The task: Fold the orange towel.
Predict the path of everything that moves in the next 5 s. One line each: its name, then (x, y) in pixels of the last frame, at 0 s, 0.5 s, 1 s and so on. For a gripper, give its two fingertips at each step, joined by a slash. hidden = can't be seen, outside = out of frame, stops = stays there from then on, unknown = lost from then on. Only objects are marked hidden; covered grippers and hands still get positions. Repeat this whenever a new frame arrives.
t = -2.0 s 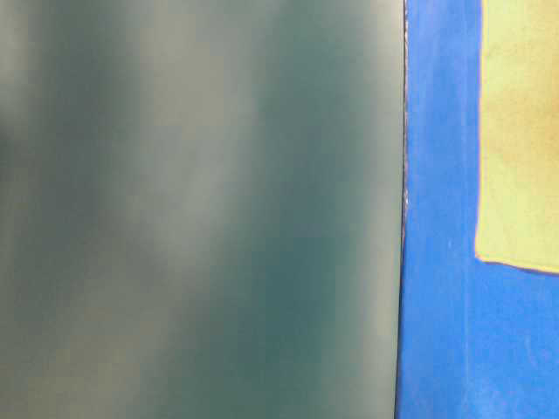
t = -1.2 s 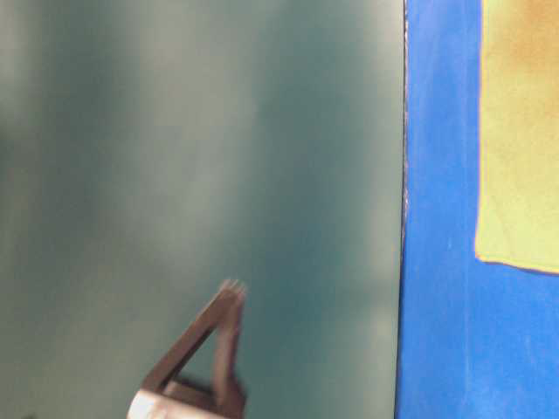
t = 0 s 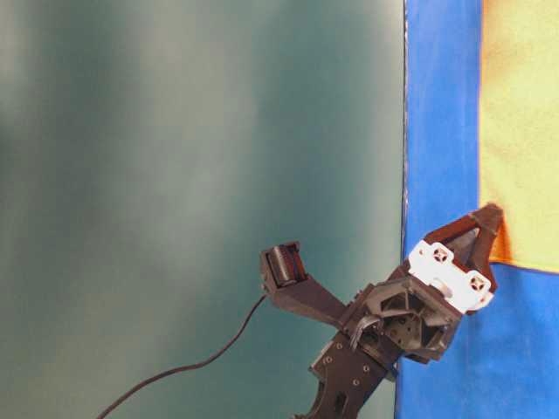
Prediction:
orange towel: (520, 134) (517, 134) (505, 131) (490, 129) (528, 97) (554, 51) hidden hidden hidden hidden hidden
left gripper: (493, 205)/(500, 209) (482, 212)/(490, 216) (457, 210)/(465, 215) (424, 198)/(433, 204) (509, 201)/(515, 210) (557, 206)/(557, 220) (557, 208)/(557, 235) (542, 196)/(557, 223) (525, 201)/(557, 205) (552, 221)/(557, 233) (515, 224)/(518, 239)

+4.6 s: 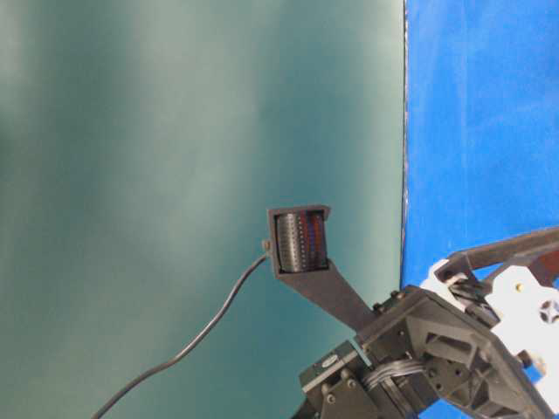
orange towel: hidden hidden hidden (465, 133) (451, 120) (447, 101) (452, 138) (454, 98) (462, 39) (488, 126) (493, 167)
left gripper: (557, 225)/(557, 240) (506, 224)/(509, 238) (453, 223)/(459, 237) (399, 223)/(409, 235) (366, 194)/(377, 207) (393, 149)/(408, 164) (423, 125)/(439, 138) (419, 38)/(436, 51) (386, 1)/(408, 1) (549, 110)/(550, 125) (557, 214)/(557, 225)
right gripper: outside outside outside outside outside (332, 54)/(340, 48) (314, 139)/(323, 132) (308, 146)/(316, 139) (294, 97)/(301, 91) (346, 175)/(355, 168) (362, 202)/(370, 196)

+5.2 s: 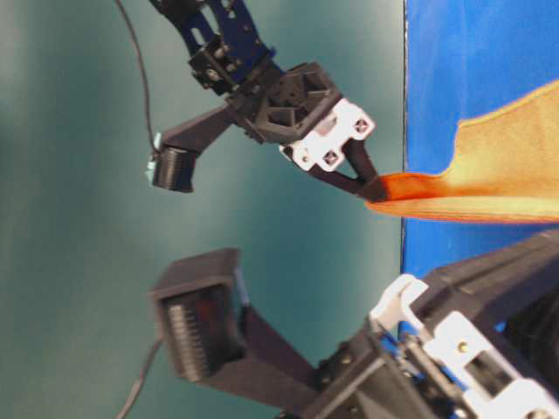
orange towel: (498, 169) (496, 176) (496, 188) (503, 199) (505, 201) (505, 201) (505, 201) (505, 200) (505, 200) (502, 199) (489, 199)
left gripper: (557, 225)/(557, 237) (557, 229)/(557, 248) (487, 291)/(524, 323) (358, 358)/(381, 397) (294, 393)/(309, 408) (289, 354)/(301, 362) (294, 299)/(305, 305) (350, 283)/(360, 289) (406, 266)/(415, 272) (446, 254)/(454, 259) (421, 256)/(429, 262)
right gripper: (378, 202)/(387, 196) (394, 200)/(403, 194) (370, 195)/(378, 189) (304, 145)/(312, 139) (298, 76)/(316, 63) (311, 78)/(325, 67) (324, 96)/(332, 90) (373, 112)/(381, 106) (423, 127)/(430, 121) (457, 140)/(464, 133) (428, 139)/(436, 133)

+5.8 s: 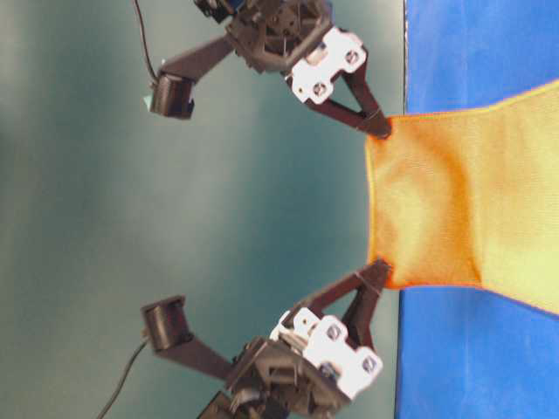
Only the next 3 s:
orange towel: (468, 199) (498, 194) (525, 194) stops
left gripper: (380, 260)/(390, 266) (456, 277)/(469, 286) (557, 301)/(557, 310) (557, 310)/(557, 324) outside outside outside
right gripper: (383, 138)/(390, 132) (447, 108)/(456, 101) (542, 97)/(553, 88) (548, 94)/(557, 86) outside outside outside

